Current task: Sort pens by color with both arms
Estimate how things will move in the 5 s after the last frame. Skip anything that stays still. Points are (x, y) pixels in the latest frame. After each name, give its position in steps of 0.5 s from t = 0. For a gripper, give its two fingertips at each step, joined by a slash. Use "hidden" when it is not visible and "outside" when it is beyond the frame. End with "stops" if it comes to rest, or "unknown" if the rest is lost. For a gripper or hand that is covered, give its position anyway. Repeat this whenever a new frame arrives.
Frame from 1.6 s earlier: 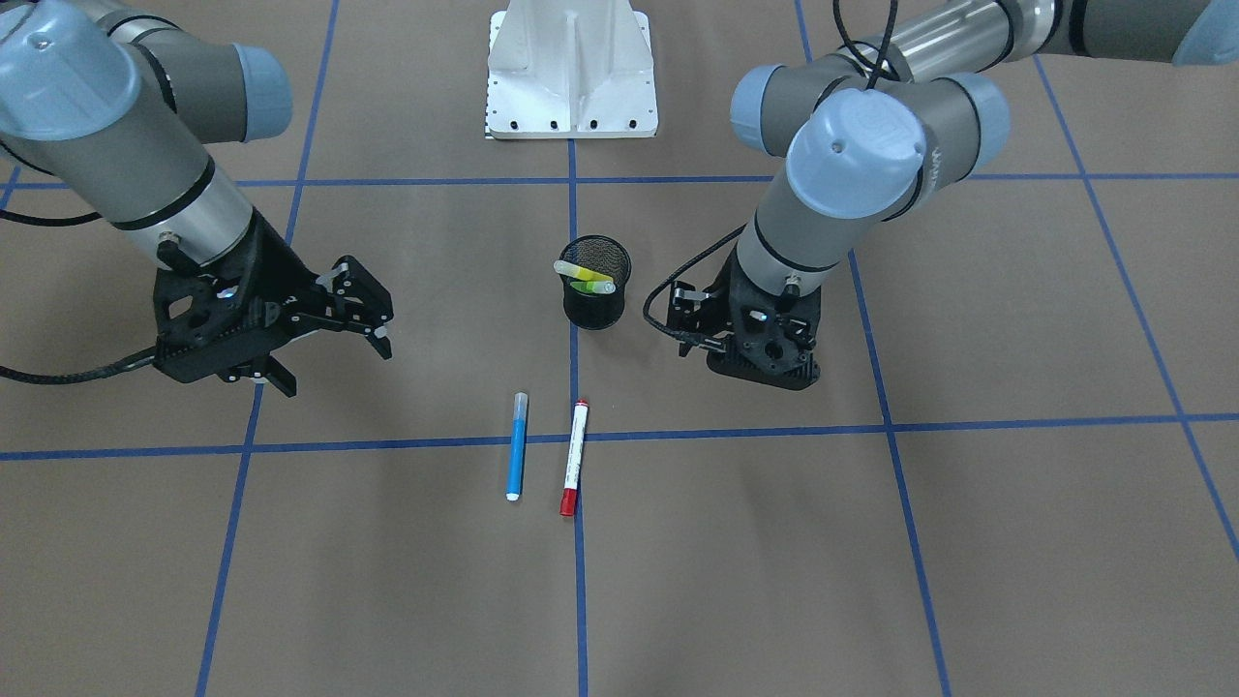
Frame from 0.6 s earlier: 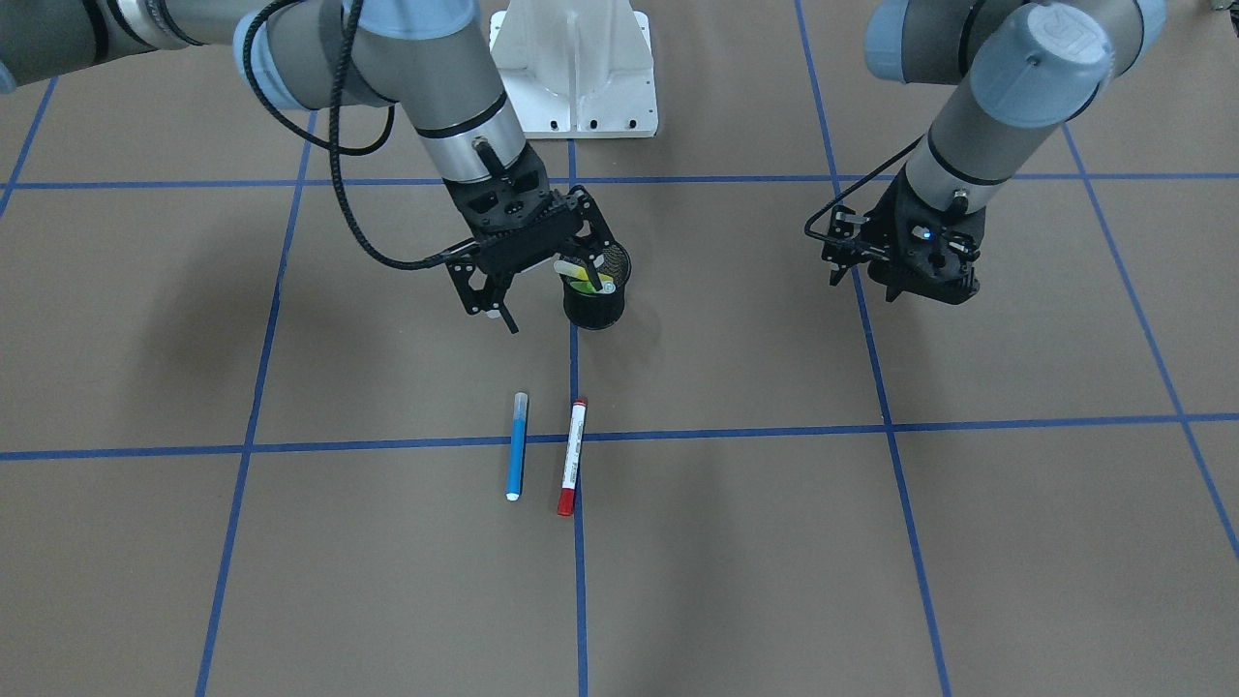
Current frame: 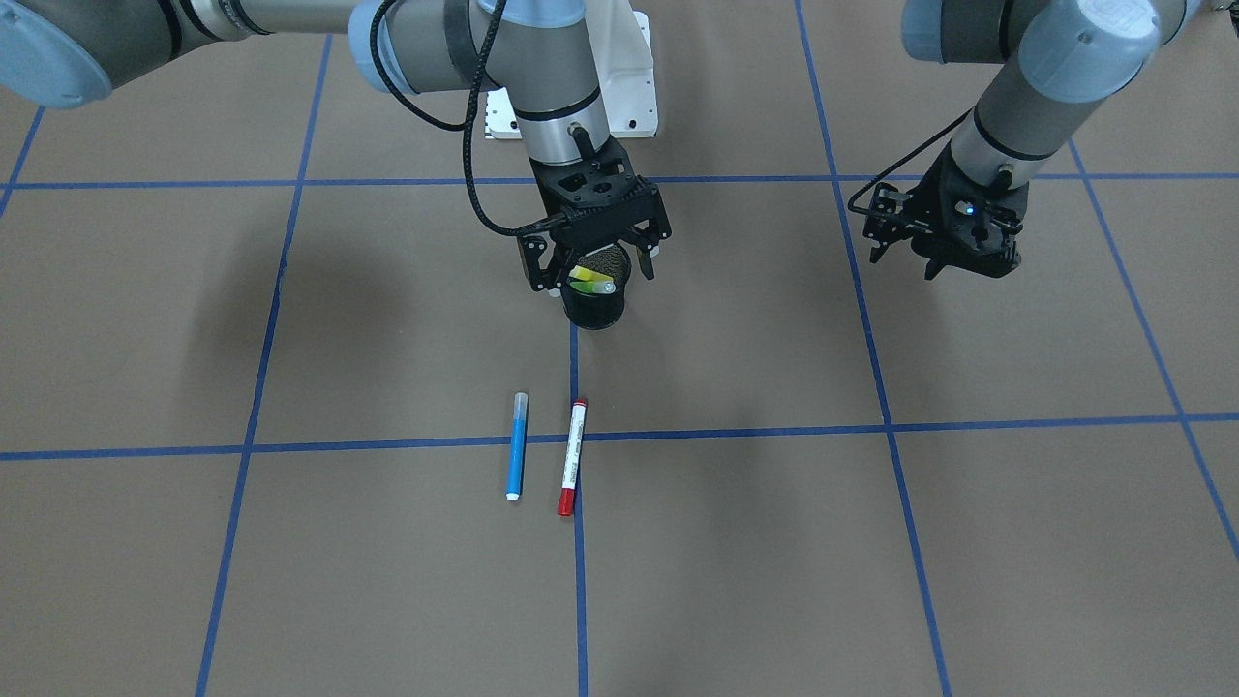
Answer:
robot's right gripper: (645, 280)/(572, 311) (640, 290)/(575, 315) (638, 286)/(583, 308) (633, 288)/(589, 306) (627, 292)/(593, 306) (622, 296)/(597, 307) (616, 299)/(602, 305) (615, 299)/(603, 304) (609, 283)/(597, 288) (614, 287)/(600, 292) (644, 336)/(628, 339)

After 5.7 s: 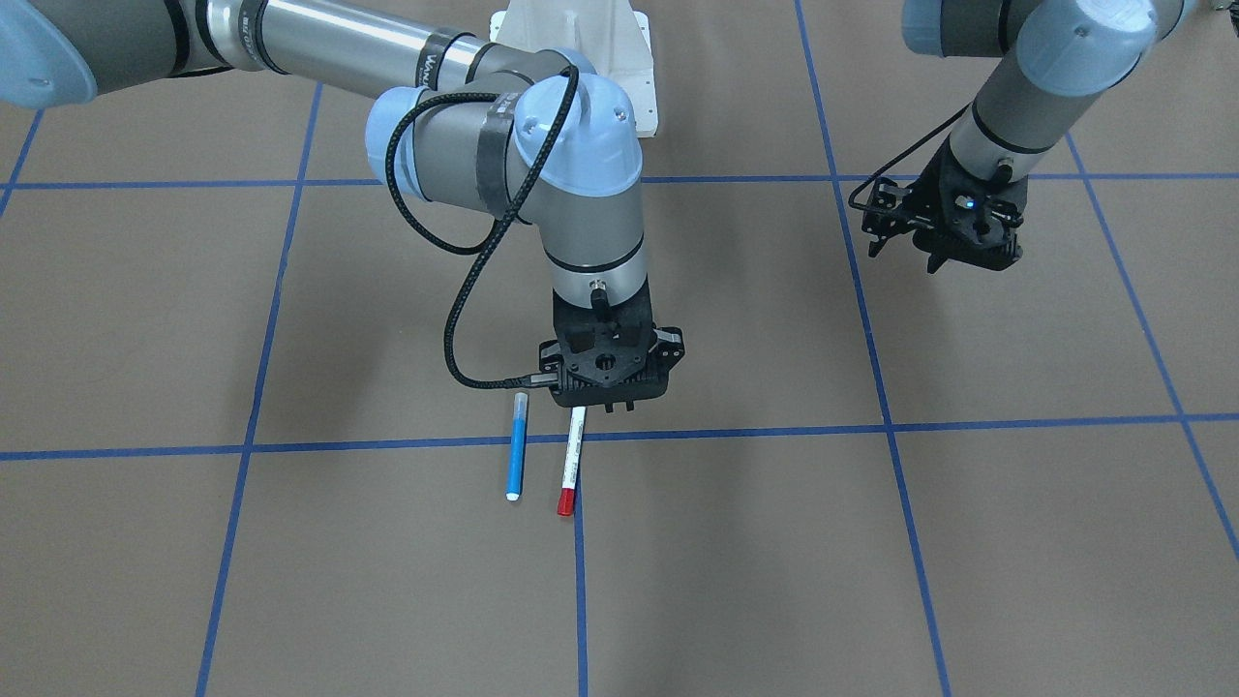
robot's left gripper: (927, 268)/(873, 253) (927, 268)/(873, 253) (927, 268)/(872, 253) (926, 269)/(872, 253) (923, 269)/(869, 254) (900, 272)/(844, 259) (841, 276)/(786, 264) (755, 278)/(702, 258) (683, 267)/(635, 243) (629, 273)/(582, 248) (608, 288)/(562, 263)
robot's right gripper: (627, 406)/(612, 408) (629, 435)/(614, 436) (642, 443)/(628, 445) (645, 444)/(628, 446) (673, 433)/(602, 443) (603, 416)/(522, 437) (473, 404)/(390, 423) (328, 409)/(245, 418) (266, 421)/(182, 419) (202, 422)/(119, 413) (193, 423)/(111, 413)

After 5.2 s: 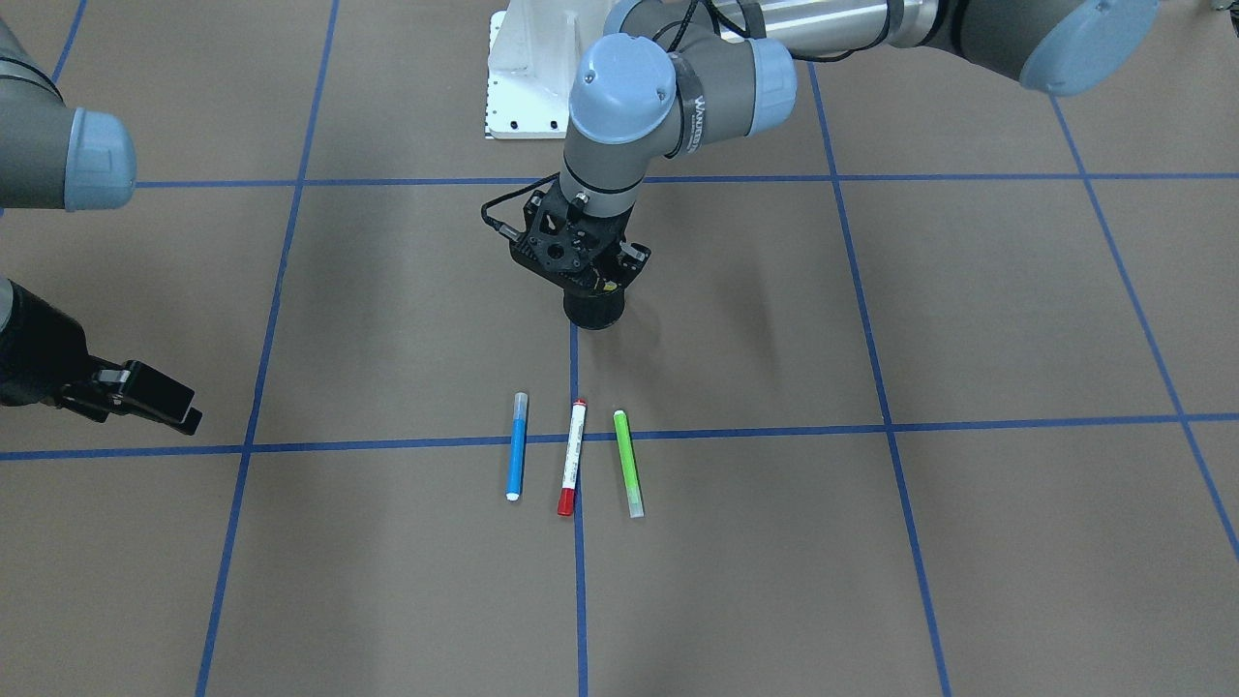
yellow marker: (592, 283) (592, 283) (592, 283) (592, 283) hidden hidden hidden hidden hidden hidden (633, 294)
robot's left gripper: (599, 289)/(554, 264) (590, 288)/(552, 267) (594, 294)/(557, 274) (592, 294)/(559, 276) (591, 293)/(563, 279) (591, 294)/(566, 281) (588, 293)/(571, 285) (585, 292)/(573, 286) (584, 279)/(573, 274) (593, 268)/(581, 262) (627, 296)/(612, 291)

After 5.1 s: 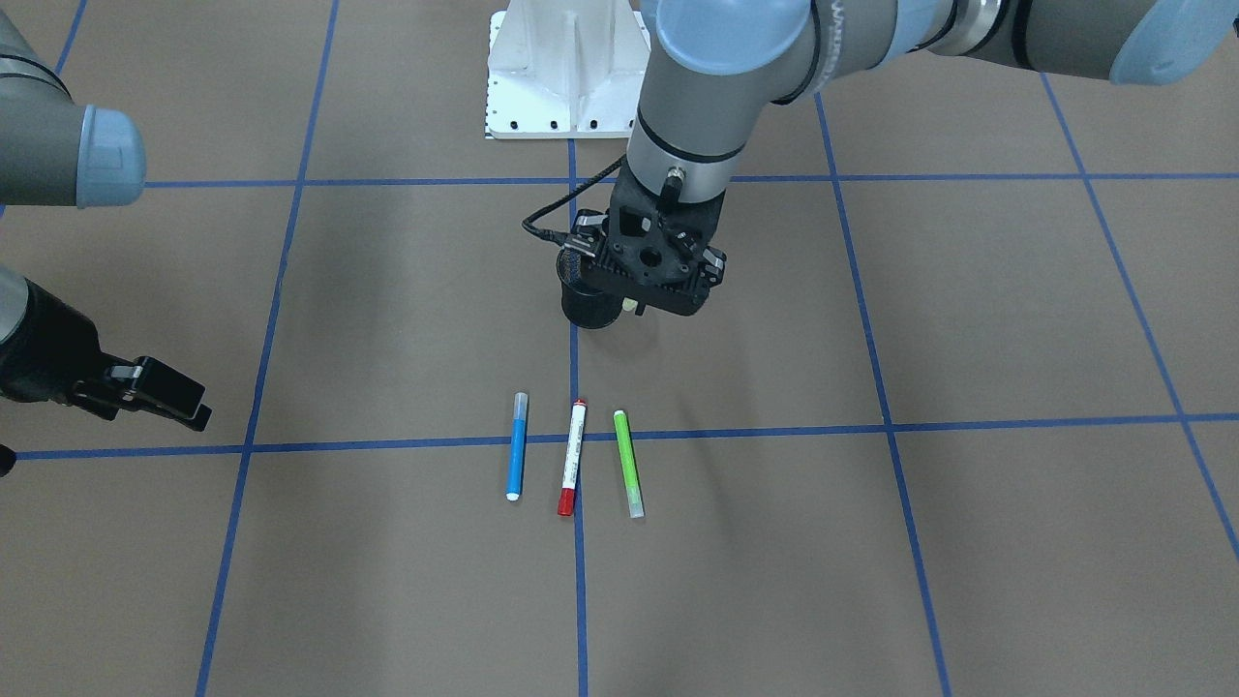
yellow marker: (633, 294) hidden hidden hidden hidden (672, 449) (674, 448) stops
robot's left gripper: (636, 310)/(621, 305) (702, 410)/(686, 406) (730, 462)/(715, 461) (690, 438)/(676, 437) (678, 430)/(664, 429) (676, 434)/(660, 433) (686, 445)/(666, 443) (818, 447)/(767, 439) (1025, 444)/(957, 426) outside/(1176, 398) outside
robot's right gripper: (203, 421)/(120, 411) (203, 418)/(120, 409) (208, 411)/(125, 403) (207, 412)/(123, 404) (207, 412)/(122, 404) (206, 409)/(122, 402) (204, 409)/(119, 401) (174, 413)/(85, 414) (79, 414)/outside outside outside

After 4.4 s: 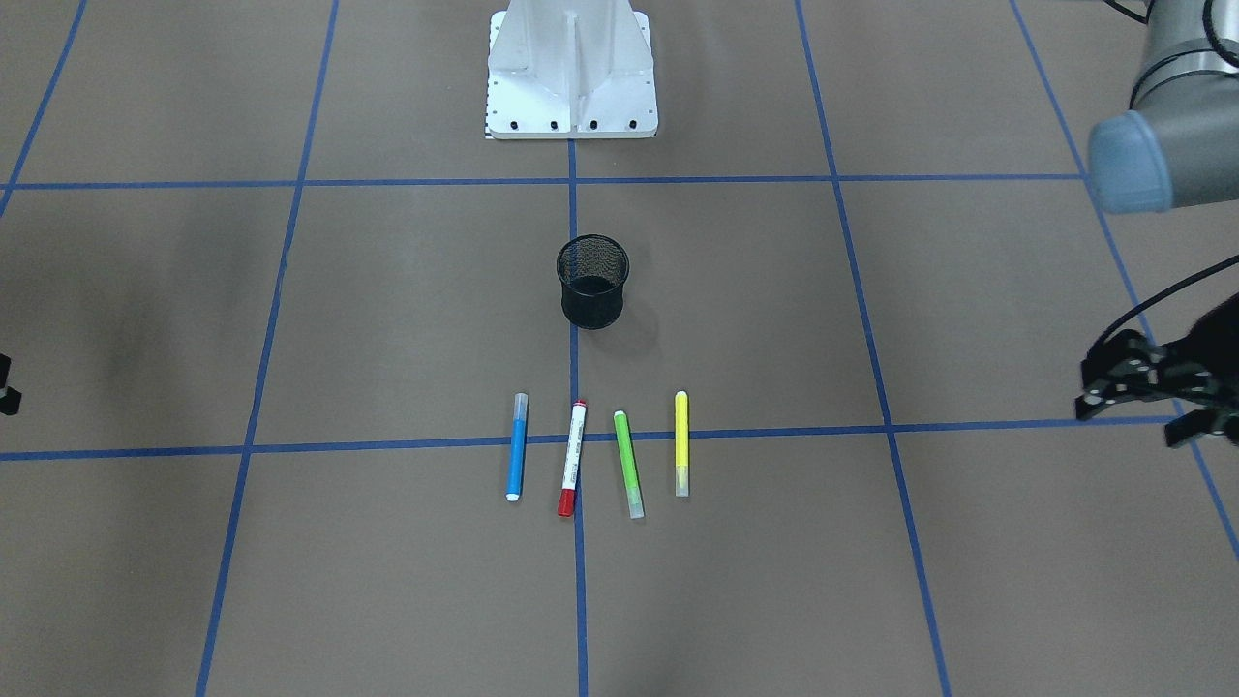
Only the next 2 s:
robot's left gripper: (1208, 433)/(1125, 407) outside outside outside outside

